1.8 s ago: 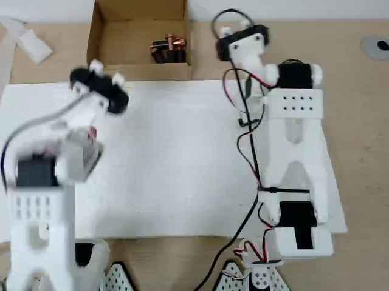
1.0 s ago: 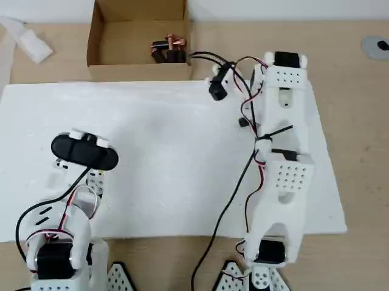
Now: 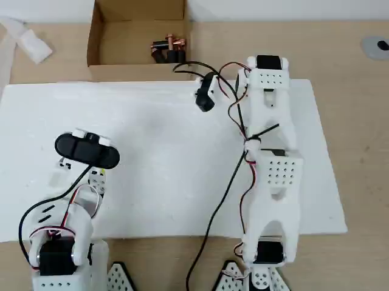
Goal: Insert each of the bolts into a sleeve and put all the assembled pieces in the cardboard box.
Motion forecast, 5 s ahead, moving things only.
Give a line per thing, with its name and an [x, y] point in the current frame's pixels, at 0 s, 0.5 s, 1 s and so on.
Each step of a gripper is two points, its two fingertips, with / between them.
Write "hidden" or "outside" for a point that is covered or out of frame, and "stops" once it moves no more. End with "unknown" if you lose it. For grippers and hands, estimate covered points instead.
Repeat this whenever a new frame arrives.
left gripper: [86, 155]/[94, 157] [86, 155]/[94, 157] [86, 155]/[94, 157] [86, 155]/[95, 157] [87, 155]/[95, 158] [87, 155]/[95, 158] [87, 155]/[95, 158] [88, 156]/[96, 158] [84, 158]/[92, 161] [61, 151]/[70, 151] [58, 140]/[68, 139]
right gripper: [246, 129]/[253, 114] [245, 129]/[252, 116] [245, 128]/[251, 117] [234, 123]/[242, 109] [215, 125]/[225, 109] [215, 129]/[224, 112] [218, 132]/[224, 119] [216, 133]/[222, 123] [216, 115]/[221, 105] [216, 98]/[225, 91] [218, 97]/[228, 92]

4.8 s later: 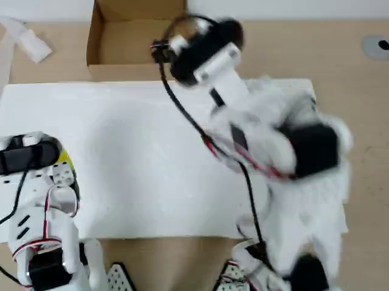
copper bolt: hidden hidden [111, 114] [121, 113] [133, 113] [145, 112] [169, 120] [185, 129] [186, 129] [174, 122] [167, 118]
black sleeve: hidden hidden [229, 132] [219, 134] [207, 137] [195, 139] hidden hidden hidden [182, 141] [182, 141]
left gripper: [47, 146]/[57, 145] [74, 131]/[85, 131] [100, 116]/[112, 117] [115, 112]/[127, 113] [126, 111]/[138, 111] [137, 109]/[149, 110] [161, 117]/[174, 120] [179, 124]/[193, 130] [179, 125]/[193, 131] [167, 118]/[181, 124] [161, 115]/[174, 119]
right gripper: [216, 88]/[227, 82] [220, 109]/[231, 105] [224, 131]/[234, 128] [215, 137]/[225, 134] [202, 140]/[213, 136] [189, 143]/[201, 138] [185, 143]/[197, 139] [185, 144]/[196, 140] [184, 144]/[196, 139] [179, 145]/[190, 138] [176, 145]/[188, 138]

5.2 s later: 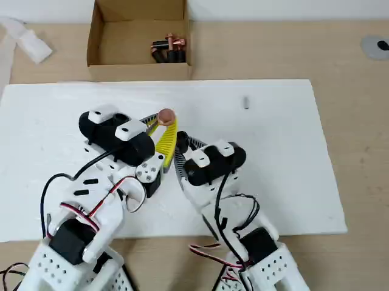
copper bolt: [166, 118] [170, 112] [170, 112] [173, 117] [177, 122] [182, 125] [187, 127] hidden hidden hidden hidden
black sleeve: [182, 141] [183, 139] [179, 143] hidden hidden hidden [188, 136] hidden hidden hidden hidden
left gripper: [160, 115]/[174, 119] [164, 110]/[178, 115] [164, 110]/[178, 115] [166, 116]/[180, 120] [157, 116]/[170, 119] [140, 112]/[153, 114] [124, 108]/[135, 109] [98, 116]/[110, 116] [70, 126]/[82, 126] [59, 134]/[71, 134] [61, 140]/[73, 139]
right gripper: [176, 145]/[188, 138] [177, 142]/[188, 135] [173, 145]/[184, 137] [172, 145]/[184, 138] [175, 143]/[187, 136] [178, 139]/[190, 132] [181, 135]/[194, 129] [176, 99]/[188, 93] [168, 54]/[180, 50] [162, 36]/[173, 33] [158, 36]/[169, 33]

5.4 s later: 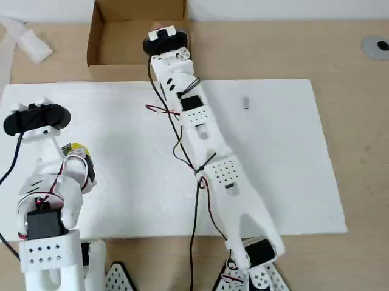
copper bolt: [157, 27] hidden [134, 53] [142, 56] hidden hidden hidden hidden hidden hidden hidden
black sleeve: hidden hidden [126, 59] [134, 62] hidden hidden hidden hidden hidden hidden hidden
left gripper: [62, 145]/[74, 144] [62, 145]/[74, 144] [63, 144]/[74, 143] [63, 144]/[74, 143] [63, 144]/[74, 143] [63, 144]/[74, 143] [63, 144]/[74, 143] [63, 146]/[74, 144] [56, 150]/[66, 149] [58, 166]/[68, 166] [66, 182]/[75, 181]
right gripper: [154, 36]/[165, 33] [152, 36]/[171, 32] [155, 38]/[175, 34] [174, 44]/[193, 39] [212, 64]/[230, 60] [244, 85]/[262, 81] [242, 121]/[258, 116] [242, 131]/[256, 128] [239, 138]/[250, 135] [236, 148]/[244, 146] [234, 160]/[241, 158]

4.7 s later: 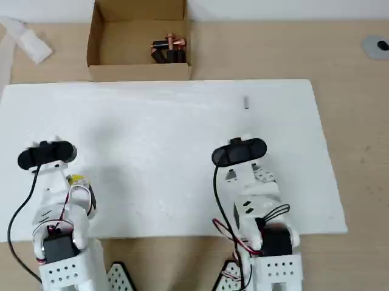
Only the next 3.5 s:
right gripper: [235, 155]/[243, 153] [234, 161]/[241, 159] stops

